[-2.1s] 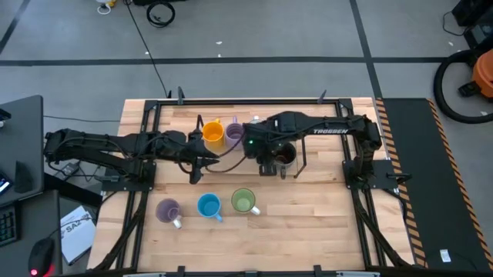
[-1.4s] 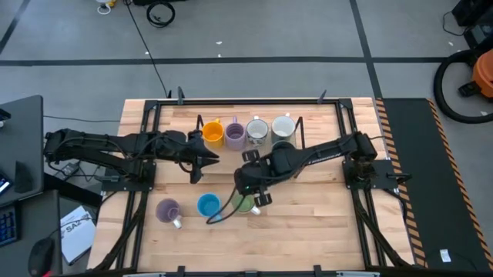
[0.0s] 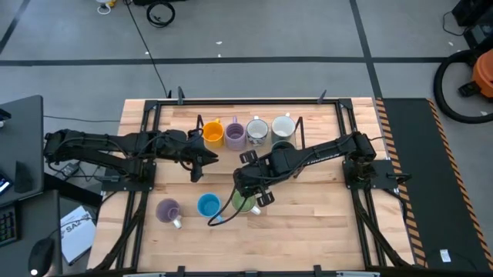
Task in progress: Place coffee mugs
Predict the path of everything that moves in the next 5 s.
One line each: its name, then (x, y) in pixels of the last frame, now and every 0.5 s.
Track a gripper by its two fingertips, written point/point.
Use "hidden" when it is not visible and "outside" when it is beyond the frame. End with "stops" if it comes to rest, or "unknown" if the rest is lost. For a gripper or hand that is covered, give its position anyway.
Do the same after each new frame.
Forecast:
robot's left gripper: (219, 157)/(219, 160) (219, 156)/(220, 159) (219, 156)/(219, 159) (218, 162)/(218, 165) (216, 185)/(215, 188) (212, 191)/(212, 194) (201, 200)/(201, 207) (171, 199)/(173, 206) (158, 203)/(161, 208) (159, 204)/(162, 208) (164, 201)/(167, 204)
robot's right gripper: (250, 185)/(247, 178) (250, 185)/(247, 178) (256, 184)/(252, 177) (246, 195)/(242, 187) (260, 174)/(257, 166) (269, 172)/(268, 165) (268, 180)/(267, 172) (266, 178)/(265, 171) (259, 177)/(257, 170) (255, 173)/(253, 166) (255, 175)/(253, 168)

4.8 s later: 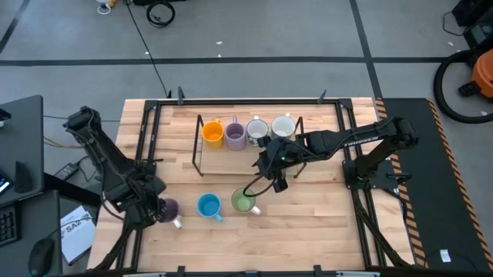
purple mug with white handle: (169, 212) (171, 206) (174, 200) (182, 192) (203, 176) (212, 162) (214, 162) (212, 160) stops
robot's left gripper: (162, 203)/(165, 207) (166, 202)/(166, 202) (167, 196)/(167, 196) (178, 177)/(178, 178) (204, 165)/(204, 165) (216, 149)/(216, 149) (215, 153)/(215, 153) (215, 149)/(215, 149) (215, 147)/(215, 150) (212, 143)/(212, 146) (218, 148)/(218, 152)
robot's right gripper: (255, 175)/(253, 168) (256, 175)/(254, 168) (255, 175)/(253, 168) (255, 174)/(253, 166) (262, 178)/(262, 171) (275, 172)/(275, 164) (278, 171)/(279, 163) (276, 172)/(276, 164) stops

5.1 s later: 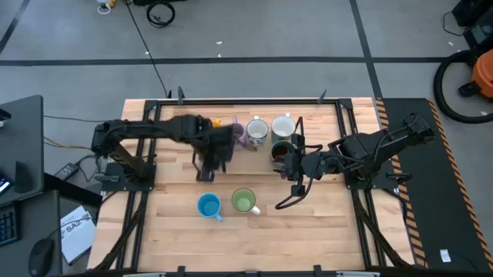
blue mug: (210, 206) (210, 206) (210, 206) (210, 206) (209, 206) (207, 207) (211, 196) (227, 169) (233, 165) (235, 162) (236, 160)
robot's left gripper: (220, 163)/(219, 166) (216, 190)/(216, 194) (208, 192)/(210, 200) (203, 192)/(206, 200) (202, 197)/(205, 203) (205, 198)/(205, 198) (210, 192)/(210, 193) (226, 156)/(226, 157) (237, 153)/(236, 154) (238, 152)/(238, 153) (239, 150)/(239, 151)
robot's right gripper: (274, 171)/(274, 163) (275, 171)/(275, 163) (274, 171)/(273, 163) (271, 169)/(270, 161) (269, 169)/(268, 161) (269, 169)/(268, 161) (268, 172)/(267, 164) (268, 179)/(268, 171) (276, 177)/(276, 169) stops

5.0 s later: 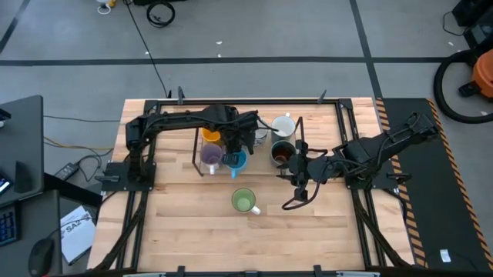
robot's left gripper: (239, 150)/(239, 151) (237, 147)/(237, 148) (238, 147)/(237, 149) (236, 144)/(236, 147) (235, 146)/(235, 148) (237, 139)/(237, 141) (234, 133)/(233, 142) (235, 132)/(234, 146) (236, 134)/(236, 148) (236, 136)/(236, 149) (235, 138)/(235, 147)

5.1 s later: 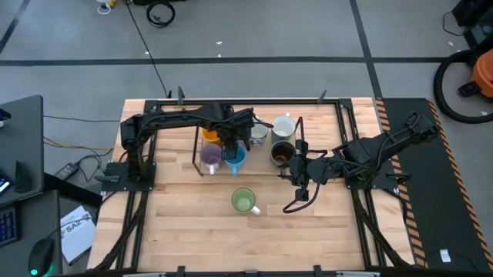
green mug with white handle: (244, 201) (244, 201) (244, 201) (244, 201) (244, 201) (244, 201) (244, 201) (244, 201) (240, 205) (245, 206) (251, 190)
robot's left gripper: (235, 139)/(235, 147) (234, 139)/(234, 146) (234, 140)/(234, 146) (235, 138)/(234, 147) (237, 137)/(237, 148) (239, 178)/(239, 189) (234, 186)/(238, 196) (235, 191)/(239, 201) (236, 195)/(238, 198) (244, 197)/(244, 197) (255, 166)/(255, 167)
robot's right gripper: (278, 177)/(278, 169) (278, 176)/(278, 168) (278, 176)/(278, 168) (277, 176)/(277, 168) (278, 175)/(278, 167) (289, 164)/(290, 156) (287, 168)/(287, 160) (284, 171)/(285, 163) (284, 173)/(285, 165) stops

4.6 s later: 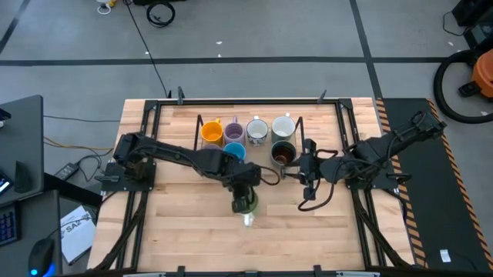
green mug with white handle: (246, 205) (252, 186) (257, 169) (258, 165) (257, 163) (258, 160) (258, 159) (259, 158) (259, 157) stops
robot's left gripper: (247, 193)/(247, 194) (256, 163)/(256, 163) (258, 158)/(258, 159) (261, 154)/(261, 154) (259, 151)/(259, 151) (261, 147)/(261, 148) (260, 146)/(260, 148) (263, 145)/(262, 149) (264, 141)/(263, 146) (267, 139)/(267, 144) (269, 137)/(269, 143)

